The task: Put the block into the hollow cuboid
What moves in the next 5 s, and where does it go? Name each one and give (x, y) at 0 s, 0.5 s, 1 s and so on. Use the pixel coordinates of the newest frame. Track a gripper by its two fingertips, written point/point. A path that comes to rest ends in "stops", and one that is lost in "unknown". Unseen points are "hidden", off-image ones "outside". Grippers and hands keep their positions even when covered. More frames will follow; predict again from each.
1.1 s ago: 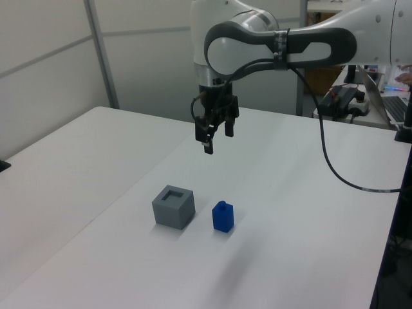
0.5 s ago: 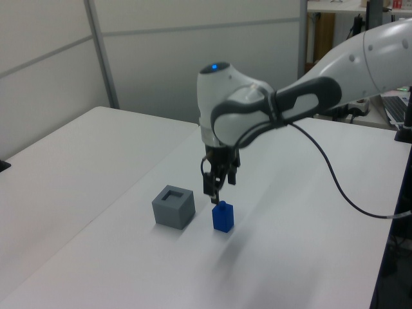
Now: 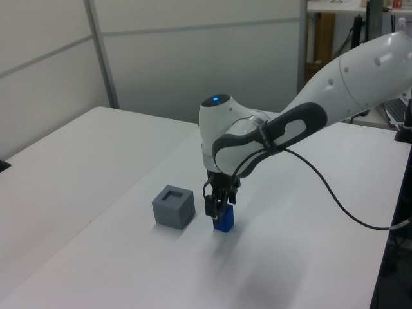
blue block with knob: (223, 217) (222, 215) (212, 201) (197, 182) (185, 182) (176, 182) (173, 184) (173, 187) (176, 189) stops
gripper: (233, 204)/(218, 223) (231, 210)/(221, 223) (219, 191)/(211, 201) (206, 174)/(199, 184) (189, 175)/(181, 184) (183, 176)/(175, 185) (181, 177)/(173, 186) (180, 180)/(172, 189) (185, 180)/(176, 189) (193, 171)/(178, 187) (221, 143)/(205, 160)

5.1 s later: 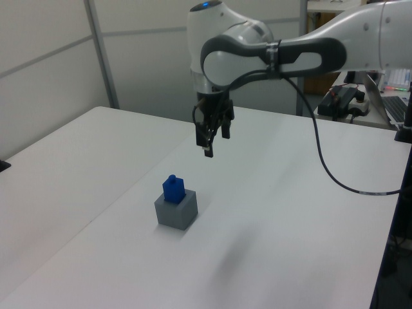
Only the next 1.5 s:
gripper: (226, 139)/(210, 156) (239, 134)/(222, 151) (242, 135)/(223, 152) (243, 134)/(224, 151)

